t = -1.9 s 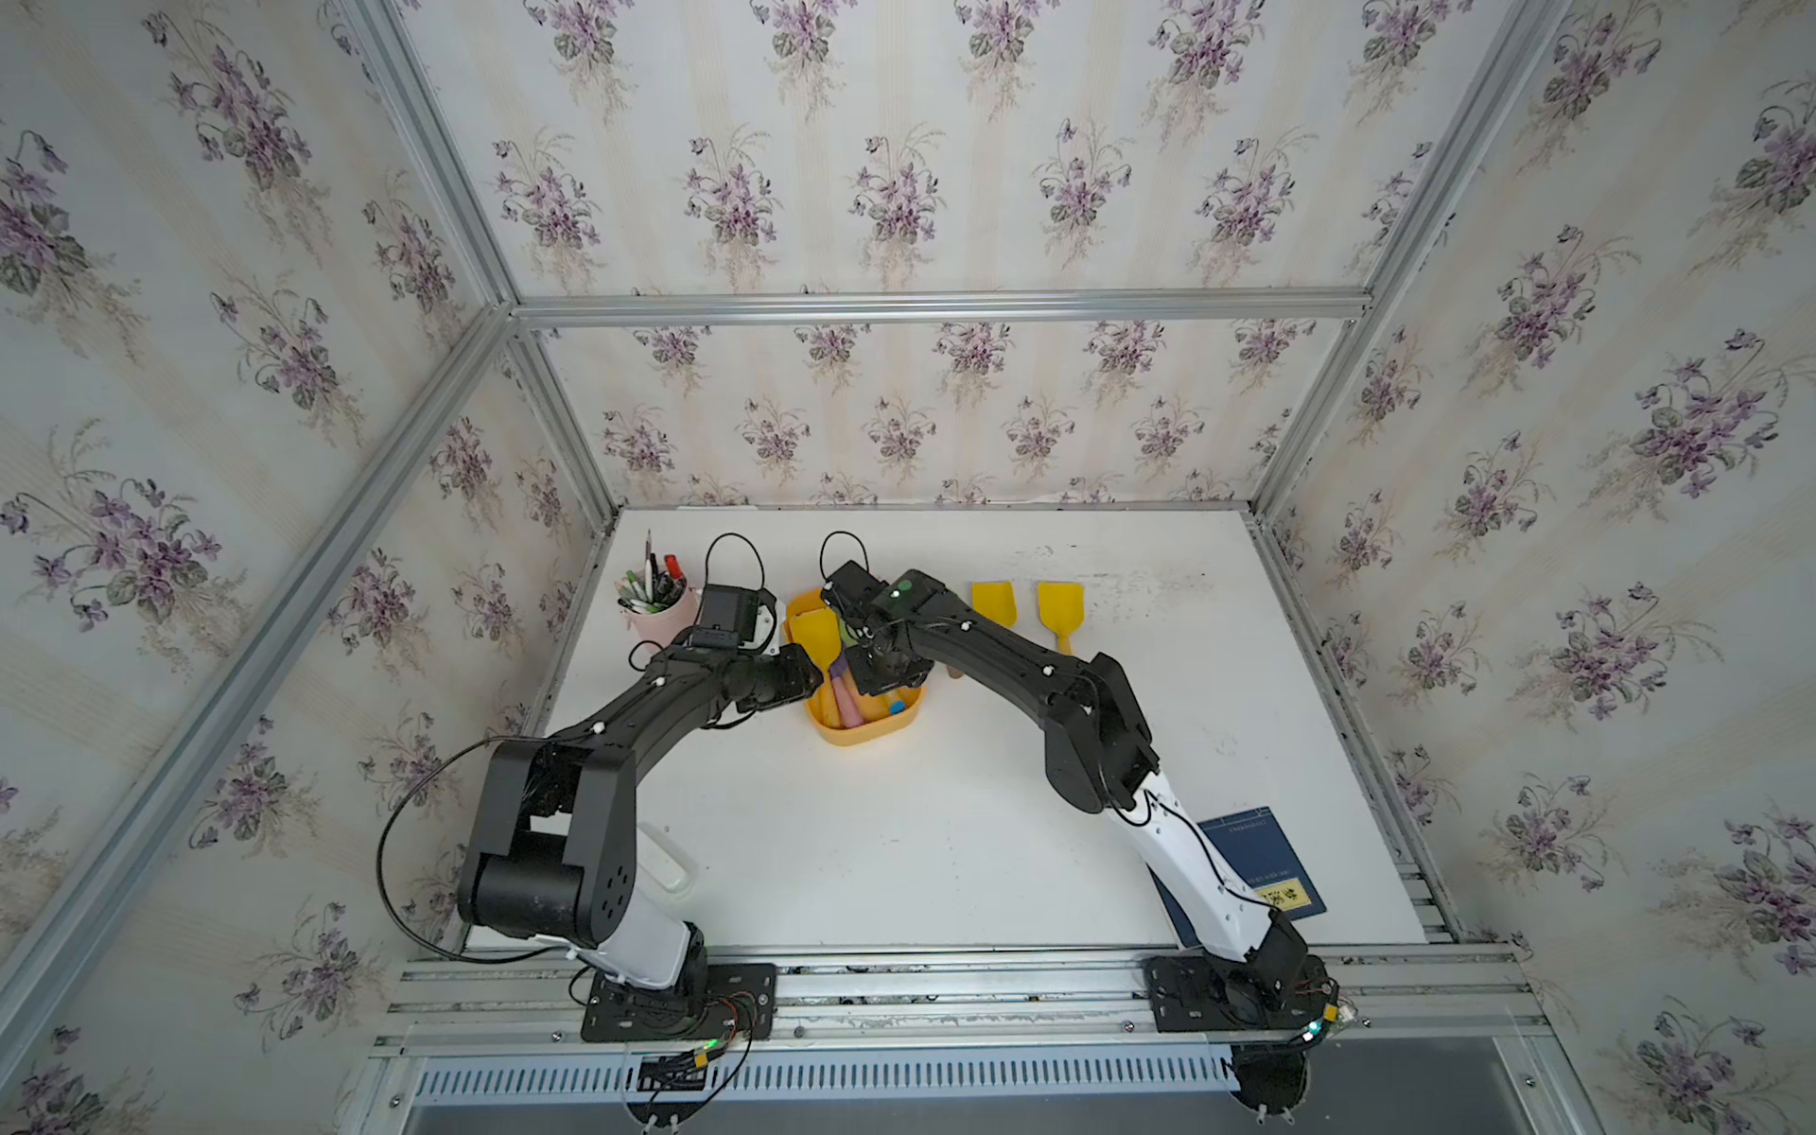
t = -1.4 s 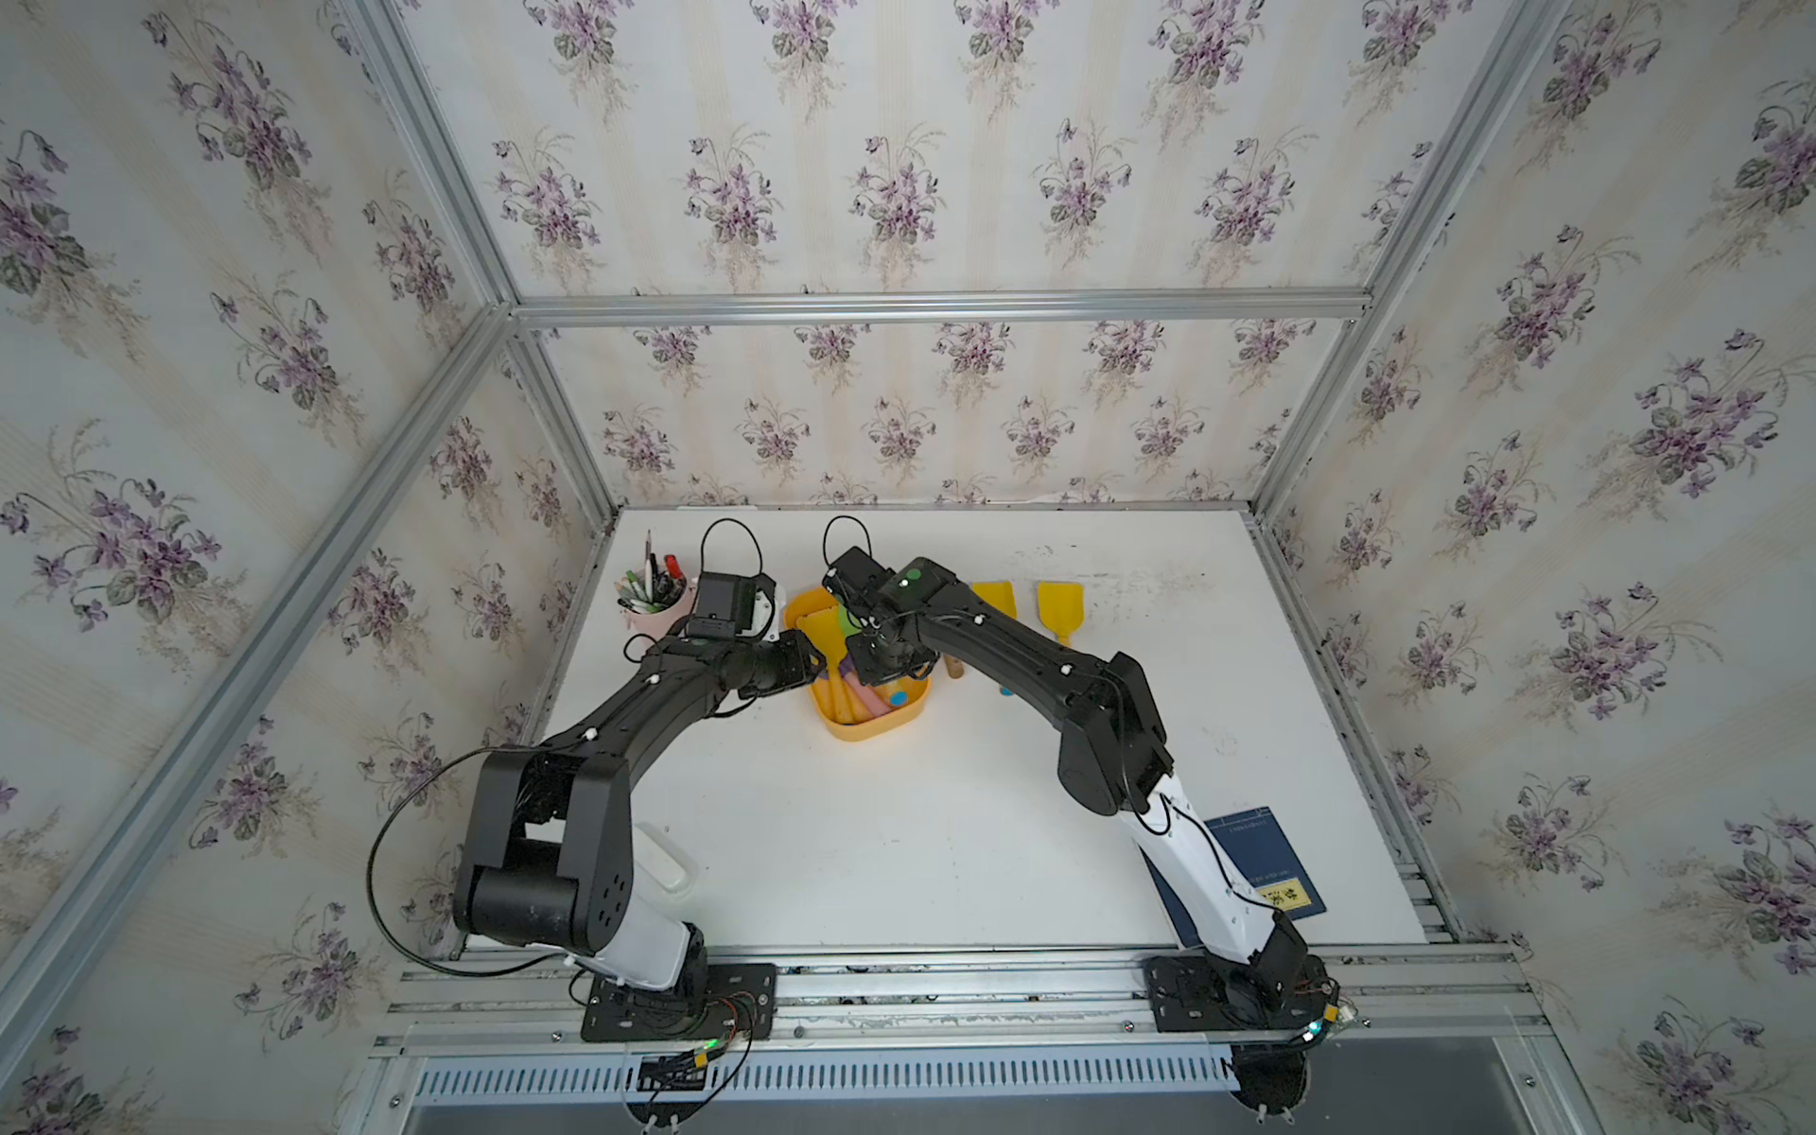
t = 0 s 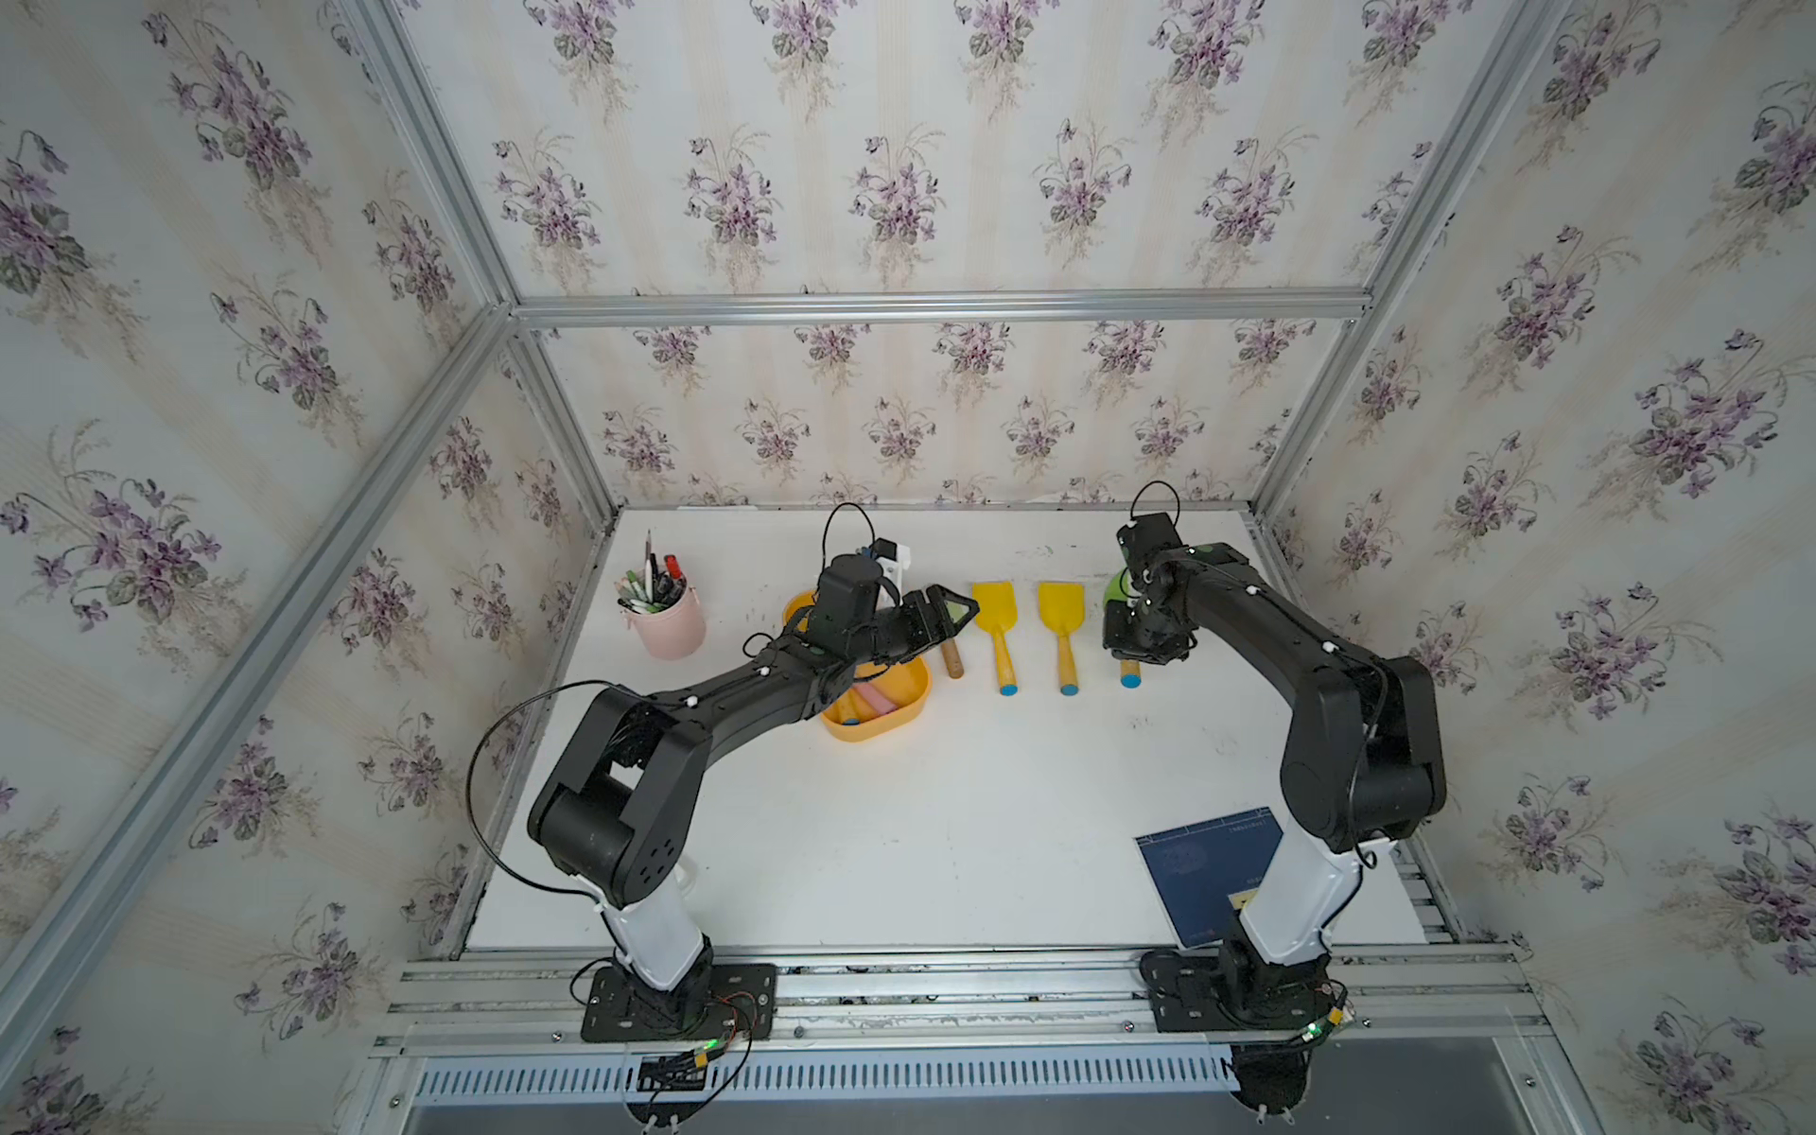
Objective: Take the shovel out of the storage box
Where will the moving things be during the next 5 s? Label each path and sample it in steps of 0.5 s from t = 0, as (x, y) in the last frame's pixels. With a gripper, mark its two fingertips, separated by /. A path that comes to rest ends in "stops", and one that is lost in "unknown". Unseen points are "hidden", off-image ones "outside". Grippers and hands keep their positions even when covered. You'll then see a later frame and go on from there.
robot's left gripper: (944, 624)/(976, 606) (941, 636)/(975, 621) (939, 638)/(974, 624) (933, 641)/(968, 628) (829, 629)/(864, 614) (770, 679)/(793, 663) (789, 680)/(810, 664) stops
robot's right gripper: (1116, 654)/(1132, 656) (1116, 661)/(1131, 664) (1112, 664)/(1130, 667) (1112, 665)/(1141, 670) (1045, 587)/(1078, 589) (848, 627)/(872, 621) (840, 674)/(862, 664) (854, 681)/(872, 671) (858, 667)/(880, 657) (839, 687)/(859, 680) (835, 697)/(858, 688)

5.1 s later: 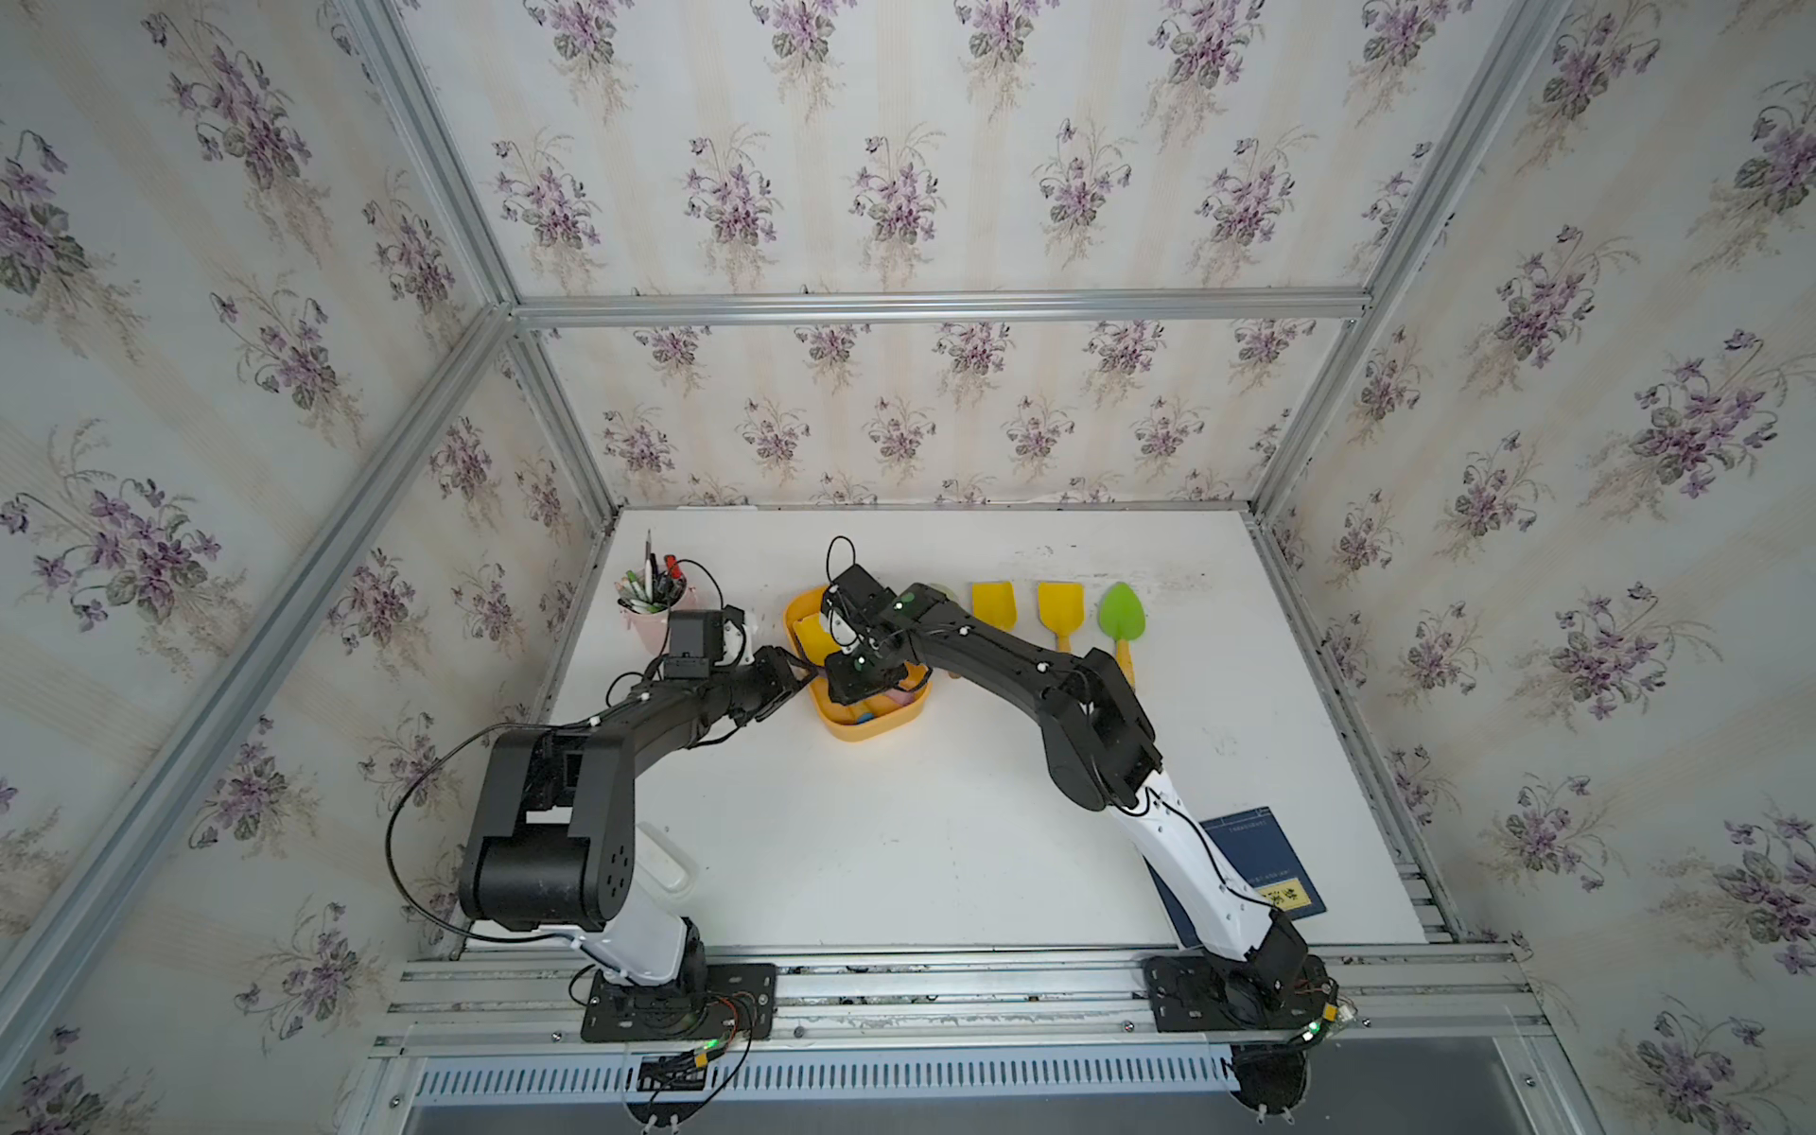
yellow shovel with blue tip: (834, 661) (834, 661) (851, 644) (956, 604) (1154, 616) (1184, 633) stops
robot's left gripper: (797, 686)/(815, 672) (798, 677)/(816, 662) (795, 653)/(814, 636) (871, 627)/(888, 601) (960, 612)/(983, 585) (1013, 636)/(1040, 612) (1038, 641)/(1068, 619) (1032, 652)/(1063, 630) (1001, 637)/(1031, 615) (844, 628)/(870, 605) (784, 669)/(808, 643)
robot's right gripper: (834, 697)/(855, 689) (841, 688)/(854, 684) (851, 672)/(865, 669) (959, 632)/(973, 630) (1153, 638)/(1169, 641) (1182, 653)/(1197, 655) (1172, 666)/(1187, 668) (1166, 666)/(1188, 669) (1175, 636)/(1209, 643) (955, 589)/(986, 579) (866, 648)/(891, 627)

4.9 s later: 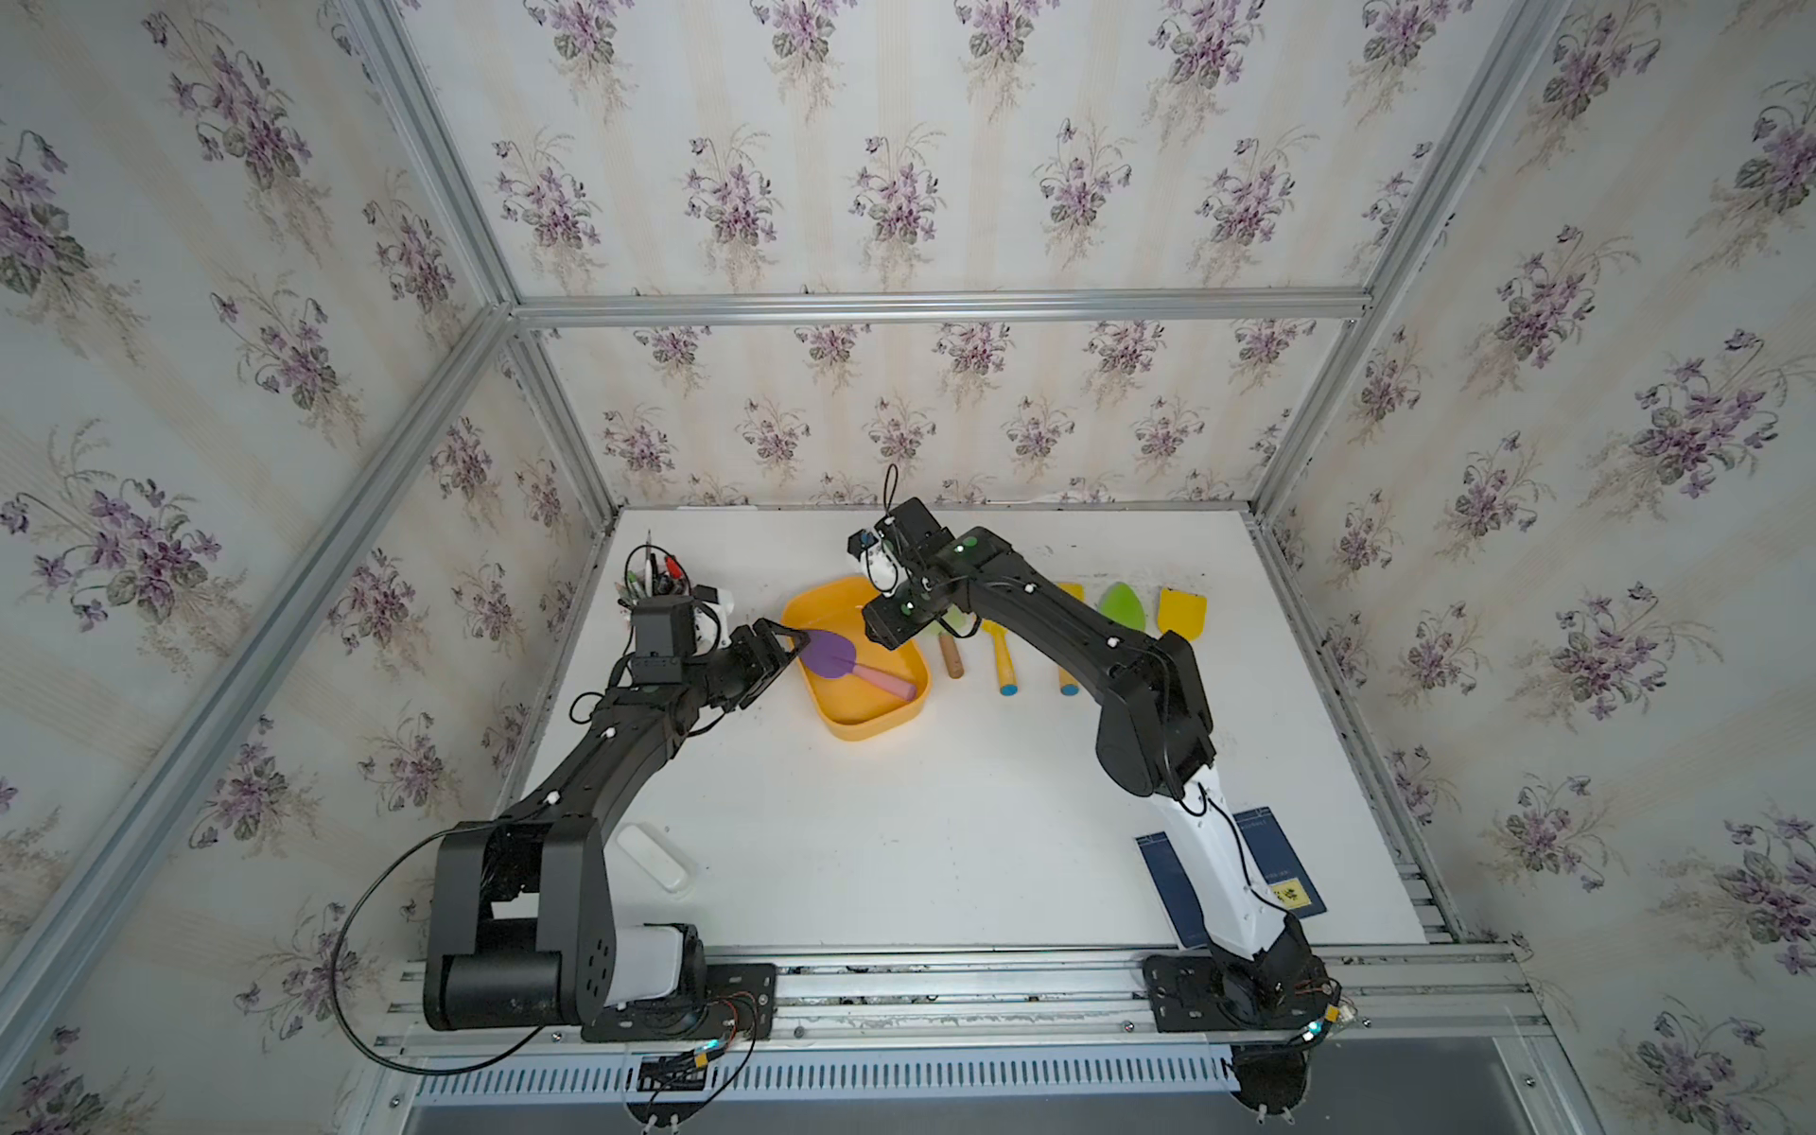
purple shovel with pink handle: (854, 667) (854, 667) (859, 664) (860, 664) (860, 672) (874, 636) (1113, 592) (1231, 636) (1229, 653) stops
robot's left gripper: (783, 664)/(807, 638) (785, 679)/(809, 652) (785, 683)/(809, 657) (785, 683)/(809, 657) (784, 683)/(809, 657) (819, 653)/(844, 628) (965, 590)/(998, 568) (1059, 618)/(1095, 600) (1081, 633)/(1117, 615) (1075, 644)/(1113, 627) (1069, 648)/(1107, 630)
robot's right gripper: (869, 636)/(894, 616) (862, 670)/(882, 647) (862, 683)/(879, 662) (864, 680)/(874, 669) (861, 690)/(870, 684) (876, 651)/(886, 646) (1137, 610)/(1150, 611) (1235, 648)/(1248, 652) (1224, 666)/(1235, 669) stops

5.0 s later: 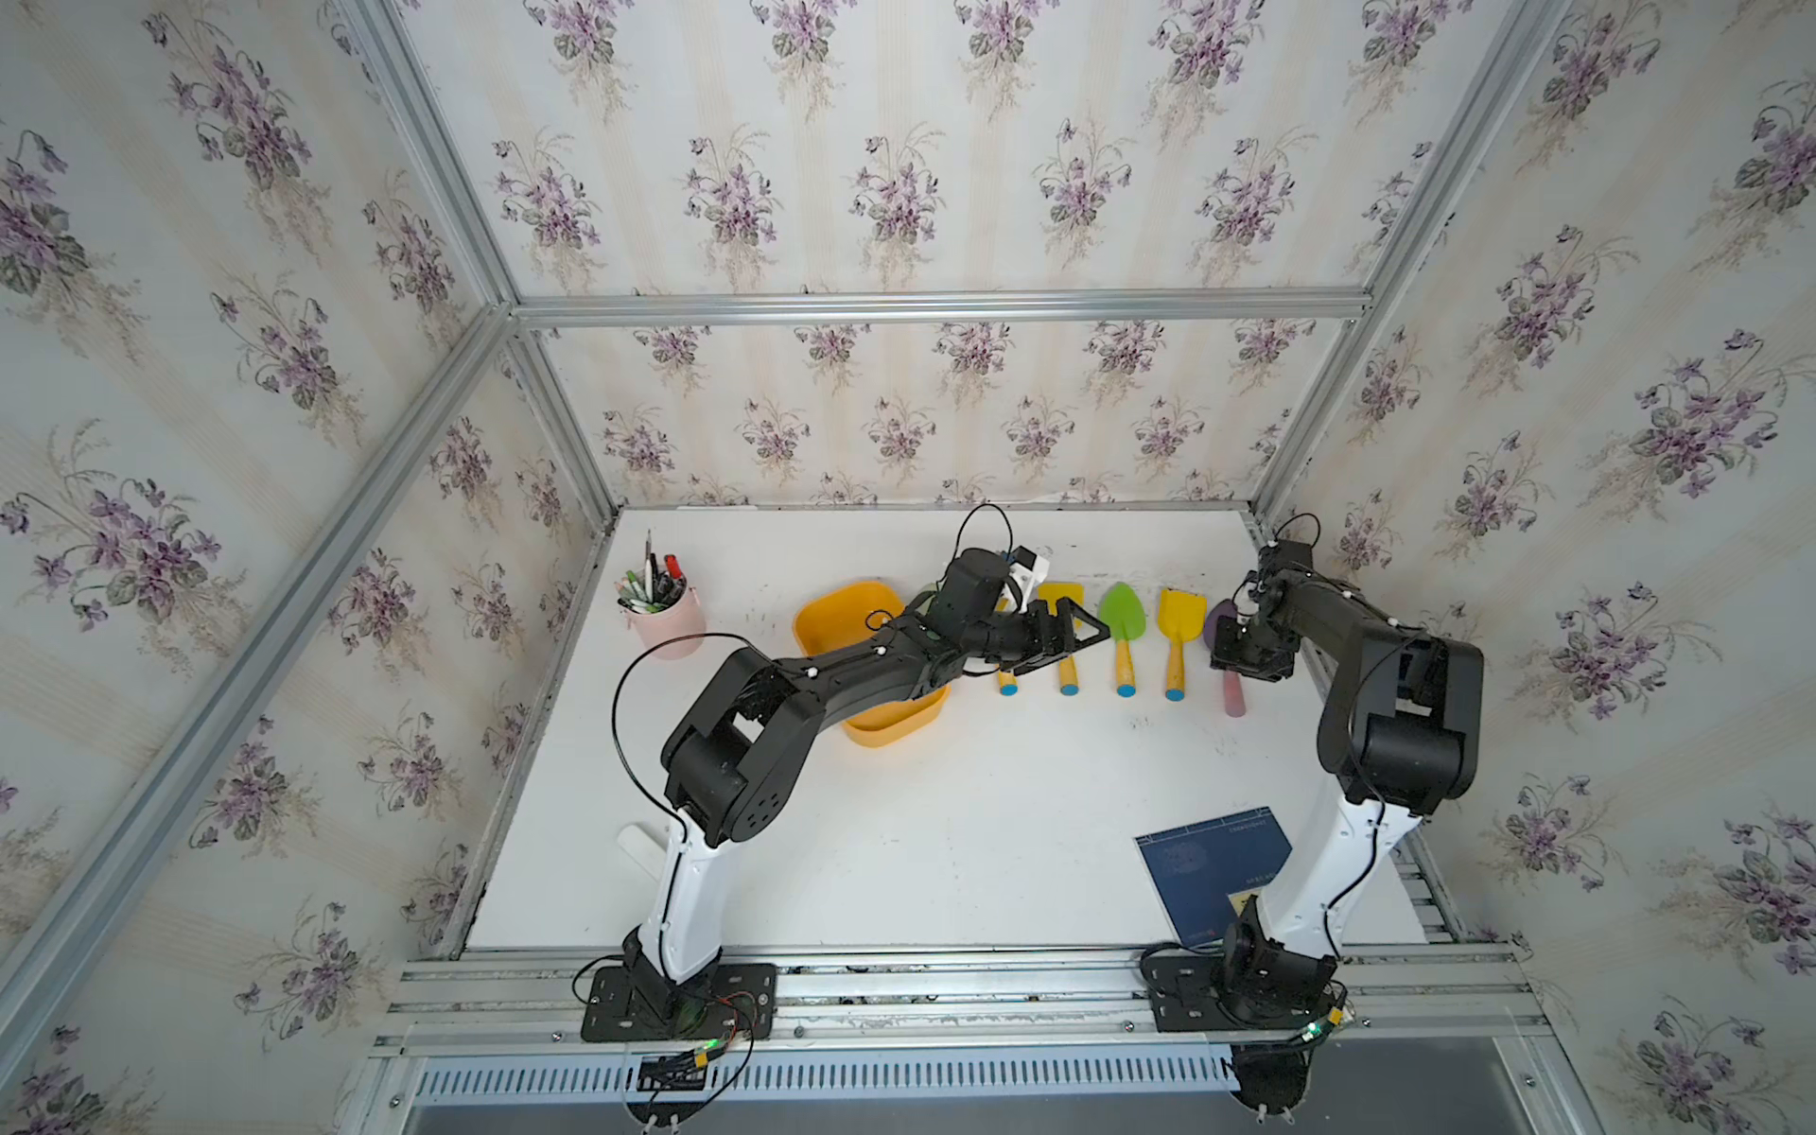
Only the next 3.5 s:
robot's left gripper: (1069, 648)/(1107, 630) (920, 653)/(966, 643) (851, 690)/(898, 683) (814, 696)/(865, 691) (720, 637)/(794, 642) (665, 671)/(735, 672) (693, 659)/(760, 663) (694, 658)/(760, 662)
robot's right gripper: (1214, 664)/(1243, 672) (1208, 623)/(1243, 632) (1141, 632)/(1175, 637) (1134, 637)/(1167, 641) (1117, 650)/(1180, 644) (1157, 658)/(1224, 656) (1136, 655)/(1200, 652) (1148, 646)/(1215, 648)

